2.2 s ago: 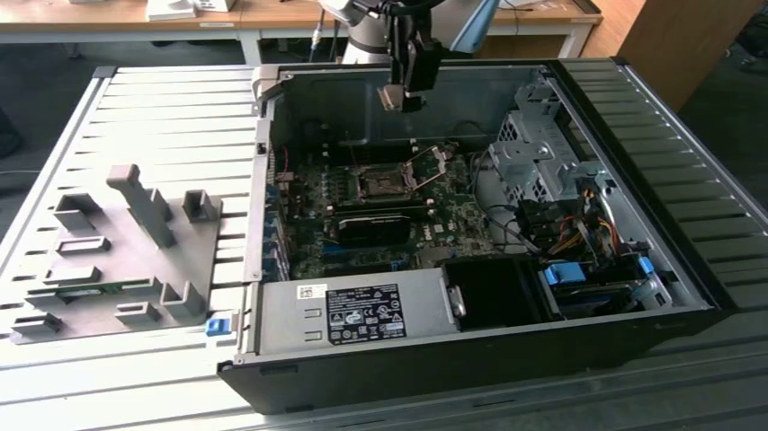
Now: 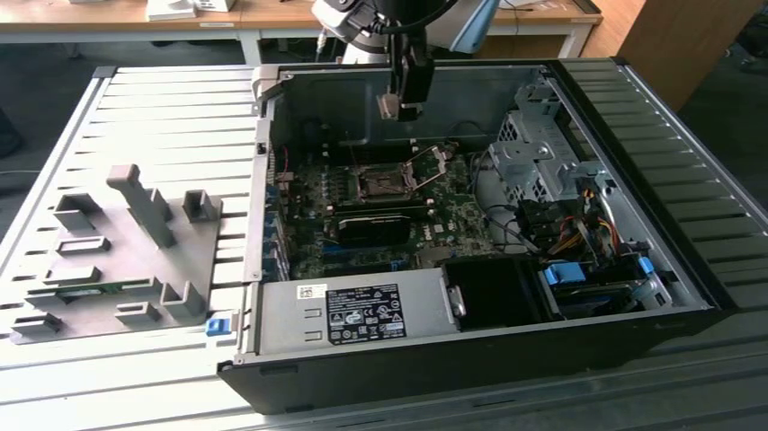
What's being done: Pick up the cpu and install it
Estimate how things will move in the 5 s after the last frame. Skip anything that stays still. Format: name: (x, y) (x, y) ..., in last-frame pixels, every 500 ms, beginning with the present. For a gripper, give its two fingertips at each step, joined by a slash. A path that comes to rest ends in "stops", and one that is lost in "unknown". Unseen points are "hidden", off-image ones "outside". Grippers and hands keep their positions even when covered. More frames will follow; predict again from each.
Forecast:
cpu chip: (397, 105) (397, 106) (397, 108) (397, 110) (397, 113) (396, 116) (395, 118) (395, 121) (395, 122) stops
gripper: (406, 128)/(399, 104) (406, 128)/(399, 104) (406, 130)/(399, 106) (405, 132)/(399, 108) (404, 136)/(398, 112) (404, 140)/(397, 116) (403, 141)/(397, 118) (403, 142)/(397, 119) stops

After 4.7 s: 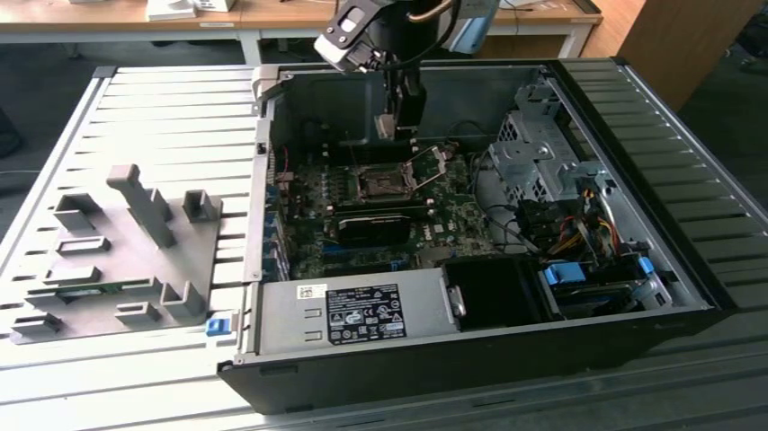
cpu chip: (395, 126) (394, 129) (394, 132) (394, 133) (394, 135) (394, 136) (394, 139) stops
gripper: (403, 146)/(396, 123) (402, 149)/(396, 126) (402, 152)/(396, 129) (402, 154)/(396, 131) (402, 154)/(396, 131) (401, 156)/(395, 133) stops

